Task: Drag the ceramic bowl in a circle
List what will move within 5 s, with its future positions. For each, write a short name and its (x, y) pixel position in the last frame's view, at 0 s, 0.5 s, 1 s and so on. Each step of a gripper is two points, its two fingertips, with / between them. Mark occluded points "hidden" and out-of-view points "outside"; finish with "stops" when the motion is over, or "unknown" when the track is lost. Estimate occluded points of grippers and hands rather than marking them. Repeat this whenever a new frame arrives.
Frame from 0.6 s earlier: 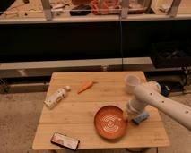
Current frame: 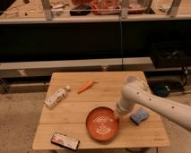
orange ceramic bowl: (103, 124) (104, 116) (106, 109) (110, 112) (116, 122) (110, 128) (102, 123) (101, 112) (108, 110) (116, 116) (111, 125)
robot's right gripper: (117, 120)/(116, 120) (110, 110)/(109, 110) (116, 105)/(115, 105) (131, 109)/(130, 109) (137, 121)/(136, 121) (125, 125)/(124, 125) (115, 118)/(114, 118) (113, 107)/(112, 107) (123, 106)/(122, 106) (132, 116)/(131, 116) (125, 124)/(124, 124)

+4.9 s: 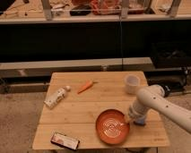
orange ceramic bowl: (113, 127) (106, 119) (99, 111) (106, 111) (114, 116) (113, 129) (102, 125) (96, 116) (103, 110) (118, 110) (120, 120)
robot's right gripper: (128, 123)/(127, 124) (114, 121)/(113, 122) (110, 108)/(109, 108) (121, 104)/(120, 104) (130, 115)/(129, 115) (129, 128)/(128, 129) (117, 124)/(116, 124) (109, 109)/(108, 110) (113, 105)/(112, 106) (132, 110)/(131, 110) (139, 119)/(138, 119)

